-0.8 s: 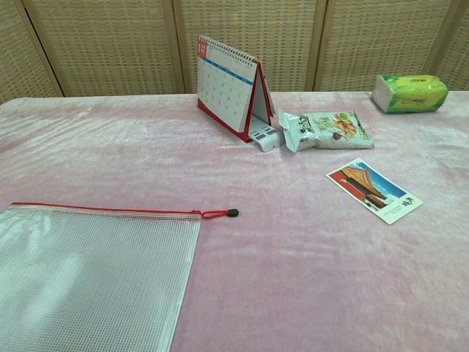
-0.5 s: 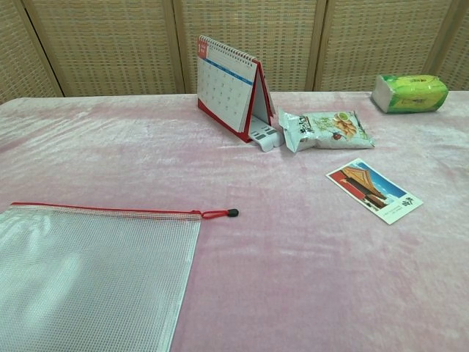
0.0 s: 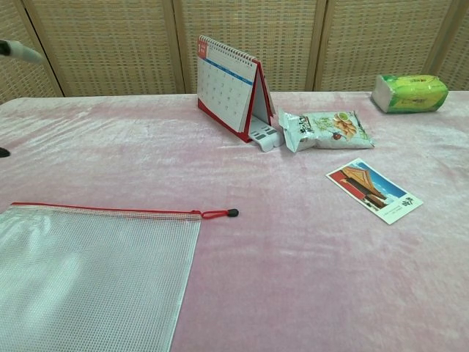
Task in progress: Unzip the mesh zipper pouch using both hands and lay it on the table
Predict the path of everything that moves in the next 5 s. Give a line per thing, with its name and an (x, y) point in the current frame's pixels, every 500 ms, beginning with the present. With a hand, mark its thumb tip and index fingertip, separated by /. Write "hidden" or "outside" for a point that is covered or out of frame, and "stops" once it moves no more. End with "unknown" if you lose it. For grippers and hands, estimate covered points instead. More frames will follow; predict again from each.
translucent mesh pouch with red zipper: (73, 280) (73, 280) (73, 280) (73, 280) (73, 280) (73, 280) (73, 280) (92, 276) (126, 249) (155, 228) (178, 219)
left robot hand: (8, 153)/(41, 59) (123, 169)/(142, 125) (202, 189)/(211, 175) (221, 212)/(229, 200) (220, 219)/(227, 209) (215, 216)/(219, 210) (217, 216)/(219, 211) (225, 183)/(226, 177) (227, 129)/(227, 124) (239, 95)/(240, 89) (265, 88)/(265, 81)
right robot hand: outside outside outside outside outside outside outside outside (468, 162)/(443, 111) (392, 155)/(372, 120) (315, 147)/(303, 128)

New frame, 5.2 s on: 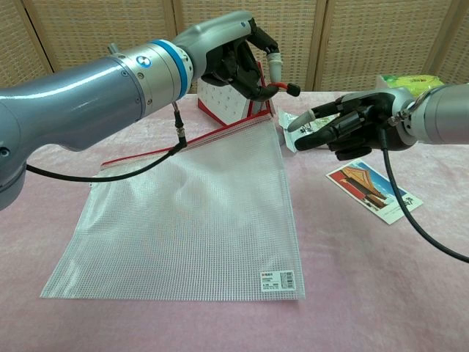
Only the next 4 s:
translucent mesh pouch with red zipper: (186, 219) (203, 214) (213, 207) (239, 204) (247, 184) (257, 163) (254, 156) (252, 162) (242, 198)
left robot hand: (276, 88)/(276, 81) (288, 85)/(287, 78) (289, 83)/(288, 76) (263, 88)/(262, 81) (226, 93)/(225, 87) (170, 100)/(169, 94) (115, 99)/(115, 92) (103, 101)/(105, 95) (64, 90)/(65, 23)
right robot hand: (297, 145)/(289, 129) (282, 133)/(282, 120) (280, 125)/(281, 117) (289, 115)/(292, 107) (300, 93)/(304, 86) (328, 81)/(333, 75) (341, 84)/(345, 78) (339, 95)/(342, 83) (385, 109)/(374, 50)

